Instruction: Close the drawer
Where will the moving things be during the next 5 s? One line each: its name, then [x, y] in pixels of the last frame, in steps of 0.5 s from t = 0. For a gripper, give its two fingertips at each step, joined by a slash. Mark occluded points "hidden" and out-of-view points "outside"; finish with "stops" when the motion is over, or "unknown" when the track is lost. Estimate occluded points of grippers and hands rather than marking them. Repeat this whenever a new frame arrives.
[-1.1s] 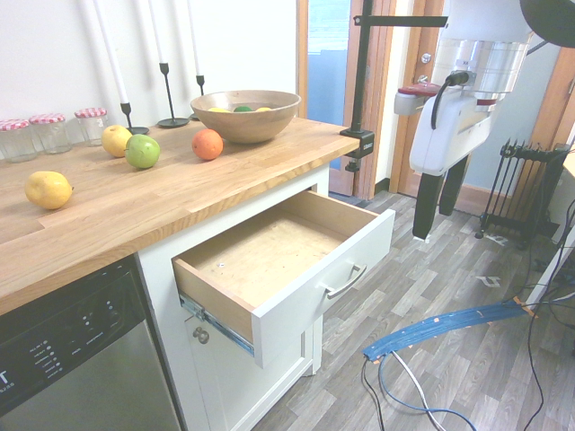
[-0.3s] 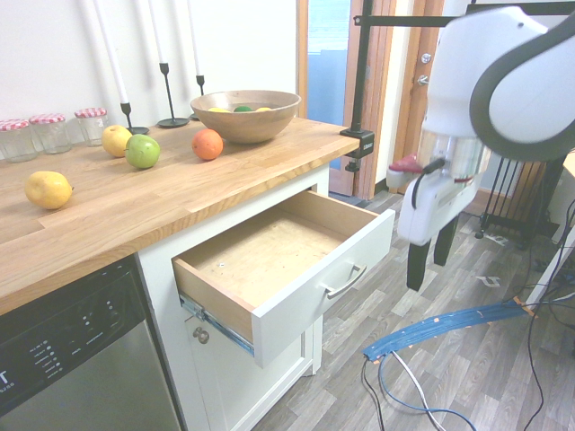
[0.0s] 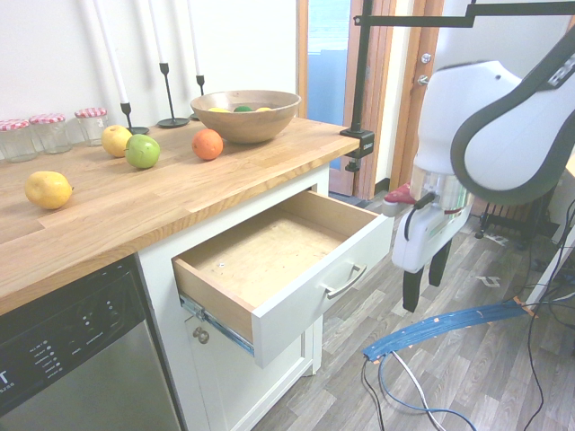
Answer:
white wooden drawer: [284, 266] [284, 266] [284, 266] [284, 266] [284, 266] [284, 266] [281, 265] [277, 263] [272, 261] [264, 257] [253, 251]
gripper: [429, 284]/[410, 307] [409, 306]/[391, 328] [390, 303]/[374, 324] [384, 299]/[368, 320] [380, 299]/[367, 315] [375, 301]/[369, 308] [370, 302]/[369, 303] [358, 293]/[358, 293] [343, 285]/[343, 285] [320, 274]/[320, 274] [300, 264]/[300, 264]

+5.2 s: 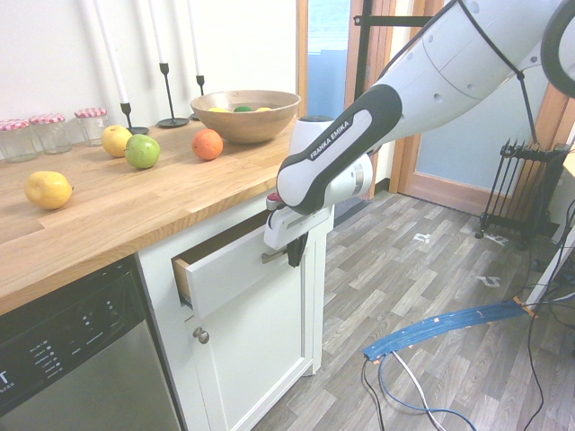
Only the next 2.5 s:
gripper: [293, 260]/[293, 260] [284, 259]/[284, 259] [285, 259]/[285, 259] [311, 253]/[311, 253] [358, 248]/[358, 248] [425, 261]/[425, 261]

